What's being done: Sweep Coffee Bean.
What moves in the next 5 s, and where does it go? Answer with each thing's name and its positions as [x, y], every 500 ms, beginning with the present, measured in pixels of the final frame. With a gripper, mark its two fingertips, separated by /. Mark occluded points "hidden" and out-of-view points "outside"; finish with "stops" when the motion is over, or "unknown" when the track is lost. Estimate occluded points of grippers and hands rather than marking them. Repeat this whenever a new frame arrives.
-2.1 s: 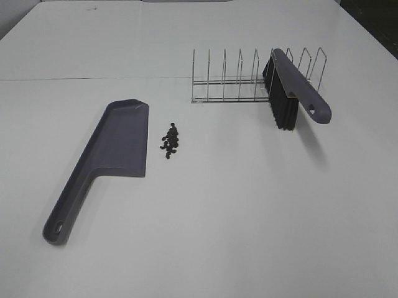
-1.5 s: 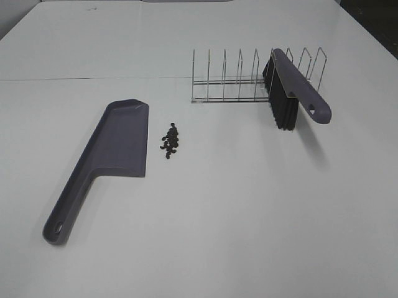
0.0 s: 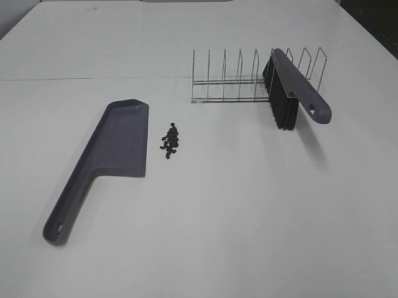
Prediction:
left gripper: outside outside outside outside outside outside outside outside [52, 177]/[92, 176] [65, 190]/[91, 192] [67, 190]/[88, 192]

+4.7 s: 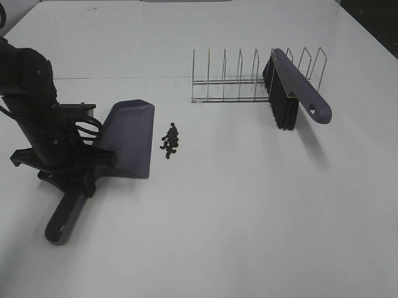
gray-purple dustpan: [106, 162] [102, 152] [100, 146] [100, 145] stops
left gripper: [70, 195]/[91, 197] [65, 185]/[87, 187] [61, 179]/[84, 182] [61, 178]/[84, 181] stops
right gripper: outside outside outside [361, 43]/[397, 50] [339, 36]/[385, 41] [300, 44]/[347, 45] [278, 67]/[318, 67] [275, 82]/[310, 82] [275, 83]/[306, 84] [278, 86]/[303, 85] [282, 91]/[301, 89]

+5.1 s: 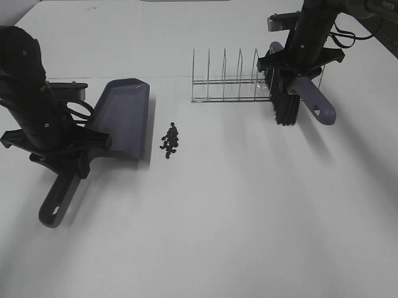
gray-purple dustpan: [101, 142] [101, 142] [101, 143] [101, 153] [114, 170] [116, 173] [116, 173] [116, 173] [116, 173] [114, 173] [111, 173]
gray-purple brush with black bristles: [295, 87] [298, 53] [296, 20] [277, 90] [267, 121] [248, 150] [185, 163] [158, 143] [173, 71] [221, 101] [230, 134]
dark coffee beans: [170, 141] [170, 141] [170, 141] [170, 141] [171, 141] [171, 141] hidden [157, 149] stops
left gripper: [62, 176]/[85, 179] [62, 176]/[85, 179] [62, 176]/[84, 179] [62, 186]/[84, 189] [75, 205]/[98, 208] [78, 207]/[101, 210] [78, 207]/[101, 210] [78, 207]/[101, 210] [78, 207]/[101, 210] [76, 207]/[99, 210] [72, 208]/[96, 211]
right gripper: [283, 92]/[301, 89] [287, 60]/[307, 58] [277, 27]/[302, 22] [256, 98]/[280, 90] [248, 130]/[270, 123] [230, 153]/[250, 146] [169, 169]/[191, 161] [144, 152]/[166, 144] [162, 83]/[185, 74] [205, 110]/[227, 102] [213, 140]/[235, 133]

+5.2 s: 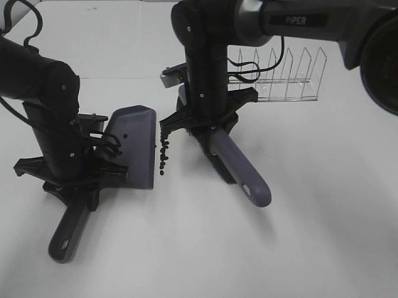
gray-purple dustpan: [109, 173] [109, 173] [109, 173] [109, 173] [86, 172] [83, 172] [89, 177] [90, 178] [91, 179] [84, 177] [64, 174]
gray-purple brush with black bristles: [221, 148] [165, 154] [185, 116] [209, 75] [226, 115] [228, 131] [211, 139] [167, 147] [155, 117] [171, 80] [188, 70]
dark coffee beans: [156, 149] [147, 150] [143, 150] [142, 150] [135, 150] [134, 150] [134, 151] [121, 156] [113, 158] [106, 157] [87, 154]
left gripper: [70, 208]/[94, 211] [70, 208]/[94, 211] [70, 208]/[94, 211] [70, 208]/[94, 211] [46, 208]/[69, 211] [42, 208]/[65, 211] [45, 212]/[68, 216] [47, 214]/[70, 218] [47, 214]/[70, 219] [41, 214]/[65, 217] [18, 210]/[43, 213]
right gripper: [205, 153]/[226, 146] [150, 160]/[172, 154] [170, 121]/[193, 115] [195, 81]/[218, 74] [210, 122]/[232, 115] [213, 139]/[234, 132] [197, 147]/[216, 140] [153, 156]/[174, 149] [141, 127]/[163, 120] [158, 90]/[180, 82] [175, 79]/[198, 71]

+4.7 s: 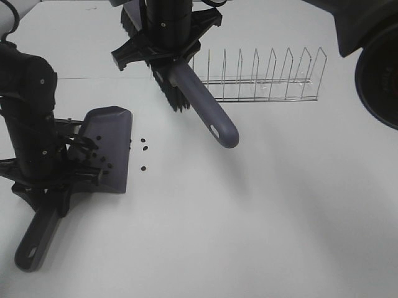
gray-purple dustpan: [80, 176] [56, 173] [20, 182] [27, 192] [46, 196] [68, 199] [75, 200] stops
gray-purple brush with black bristles: [175, 73] [195, 69] [207, 97] [209, 101] [213, 118] [217, 139] [180, 156] [155, 138] [229, 74] [305, 76] [313, 105]
dark coffee beans: [103, 156] [79, 153] [51, 158] [55, 165] [76, 168] [99, 170] [104, 172] [100, 174] stops
left gripper: [38, 214]/[63, 217] [8, 208]/[33, 211] outside [0, 235]/[8, 241] [11, 236]/[25, 242] [25, 237]/[47, 243] [30, 238]/[54, 243] stops
right gripper: [162, 84]/[185, 76] [182, 76]/[204, 69] [194, 105]/[216, 97] [196, 109]/[218, 102] [199, 126]/[220, 118] [202, 146]/[224, 139] [165, 163]/[188, 156] [141, 145]/[165, 137] [213, 76]/[238, 68] [284, 77]/[311, 69] [295, 111]/[320, 103]

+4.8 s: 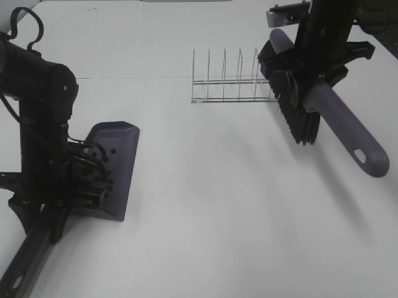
gray-purple dustpan: [75, 200] [75, 200] [75, 200] [76, 200] [76, 200] [76, 200] [76, 200] [76, 200] [76, 200] [76, 200] [89, 191]
gray-purple brush with black bristles: [315, 102] [310, 109] [305, 115] [296, 108] [298, 95] [303, 91] [301, 92] [300, 92] [307, 93] [312, 94] [312, 94]
dark coffee beans: [98, 174] [98, 174] [98, 174] [99, 174] [99, 174] [99, 174] [99, 174] [99, 174] [99, 174] [99, 174] [109, 167]
left gripper: [30, 238]/[54, 243] [30, 238]/[54, 243] [30, 238]/[54, 243] [30, 238]/[54, 243] [30, 238]/[54, 243] [30, 238]/[54, 243] [30, 238]/[54, 243] [30, 238]/[54, 243] [30, 238]/[54, 243] [30, 238]/[54, 243] [45, 228]/[69, 233]
right gripper: [296, 109]/[322, 101] [293, 114]/[318, 108] [291, 120]/[314, 115] [284, 112]/[306, 108] [287, 99]/[308, 97] [293, 96]/[314, 93] [291, 96]/[313, 94] [289, 96]/[312, 94] [288, 93]/[318, 91] [297, 78]/[333, 75] outside

